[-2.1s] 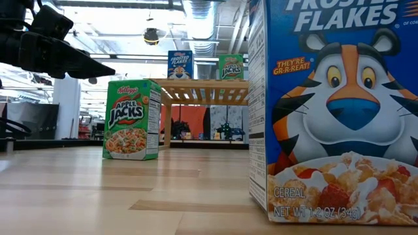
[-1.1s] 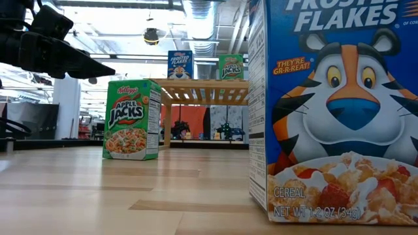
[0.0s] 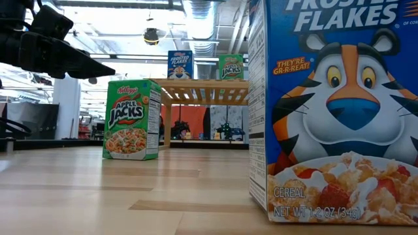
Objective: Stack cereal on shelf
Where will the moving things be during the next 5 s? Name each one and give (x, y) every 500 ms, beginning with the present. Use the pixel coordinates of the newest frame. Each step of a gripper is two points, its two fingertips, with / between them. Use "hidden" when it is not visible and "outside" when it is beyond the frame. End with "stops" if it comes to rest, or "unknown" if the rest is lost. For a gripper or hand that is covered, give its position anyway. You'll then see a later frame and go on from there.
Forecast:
robot's right gripper: (336, 67)/(344, 68) (323, 38)/(326, 40) (304, 39)/(301, 41) (293, 47)/(289, 49) (289, 55)/(284, 57) (285, 53)/(278, 56) (283, 53)/(277, 55) (281, 44)/(275, 46) (273, 25)/(268, 31) (251, 3)/(247, 17) (197, 24)/(200, 40)

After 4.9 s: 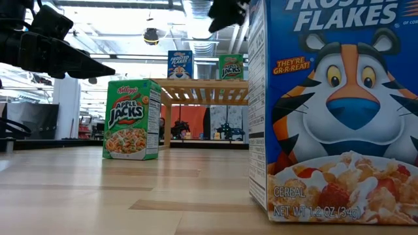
green Apple Jacks cereal box: (132, 119) (132, 119) (132, 119) (132, 119) (132, 119) (132, 119) (132, 119) (131, 119) (132, 119) (137, 118) (178, 75)
robot's left gripper: (115, 70)/(104, 70) (115, 71)/(104, 72) (115, 76)/(104, 77) (115, 77)/(104, 78) (115, 78)/(104, 80) stops
robot's right gripper: (205, 20)/(207, 35) (165, 38)/(173, 53) (153, 44)/(162, 58) (148, 42)/(161, 58) (136, 69)/(152, 80) (138, 71)/(153, 80) (137, 78)/(154, 87) (134, 88)/(151, 96) (137, 88)/(148, 94) (146, 87)/(154, 92) (186, 39)/(187, 48)

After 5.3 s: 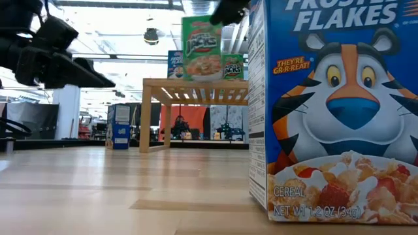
green Apple Jacks cereal box: (202, 48) (229, 50) (235, 58) (235, 61) (234, 63) stops
robot's left gripper: (115, 83)/(103, 85) (115, 89)/(103, 93) stops
robot's right gripper: (216, 23)/(215, 31) (238, 27)/(235, 31) (242, 40)/(240, 44) (241, 47)/(239, 51) (241, 50)/(238, 55) (240, 51)/(237, 56) (242, 42)/(239, 48) (246, 30)/(242, 39) (260, 15)/(254, 30) (248, 14)/(244, 26) outside/(264, 19)

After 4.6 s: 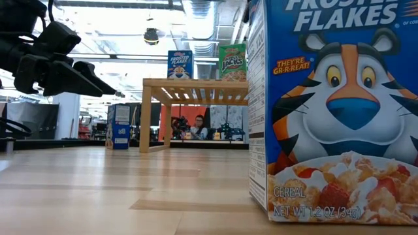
blue Frosted Flakes cereal box: (339, 101) (339, 101) (339, 101) (339, 101) (339, 101) (339, 101) (339, 101) (338, 101) (325, 98) (276, 78) (210, 56)
robot's right gripper: (252, 12)/(247, 26) outside/(264, 14) outside outside outside outside/(294, 28) outside/(306, 51) outside/(311, 50) (331, 10)/(304, 49) (270, 2)/(262, 37) (213, 19)/(214, 38)

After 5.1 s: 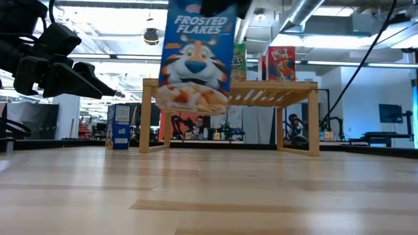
blue Frosted Flakes cereal box: (197, 52) (184, 46) (172, 49) (169, 61) (171, 67) (165, 54) (160, 45) (158, 43) (157, 41) (157, 39) (158, 31)
robot's left gripper: (115, 92)/(102, 97) (115, 92)/(102, 97) (114, 93)/(101, 96) (119, 80)/(109, 73) (119, 22)/(110, 3) (129, 2)/outside (150, 31)/(144, 18) (154, 48)/(150, 37) (154, 41)/(152, 34) (154, 39)/(152, 33) (153, 22)/(151, 16)
robot's right gripper: (205, 18)/(206, 36) (194, 16)/(193, 32) (183, 20)/(183, 34) (178, 36)/(180, 46) (178, 46)/(182, 54) (175, 35)/(178, 44) (171, 23)/(174, 33) (168, 21)/(171, 30) (168, 21)/(171, 30) (169, 19)/(172, 31) outside/(188, 5)

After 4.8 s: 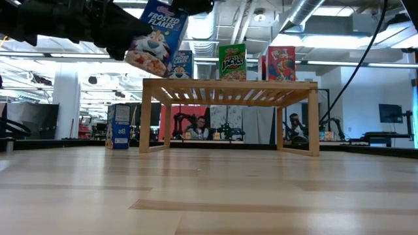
blue Frosted Flakes cereal box: (157, 38) (161, 21) (167, 34) (174, 47) (180, 56) stops
robot's left gripper: (154, 36)/(152, 30) (154, 21)/(154, 16) (154, 34)/(154, 29) (172, 44)/(172, 39) (175, 55)/(175, 50) stops
robot's right gripper: (174, 6)/(176, 19) outside outside outside outside outside outside/(315, 9) (345, 26)/(324, 43) (346, 49)/(327, 63) (345, 70)/(328, 83) (341, 78)/(327, 89)

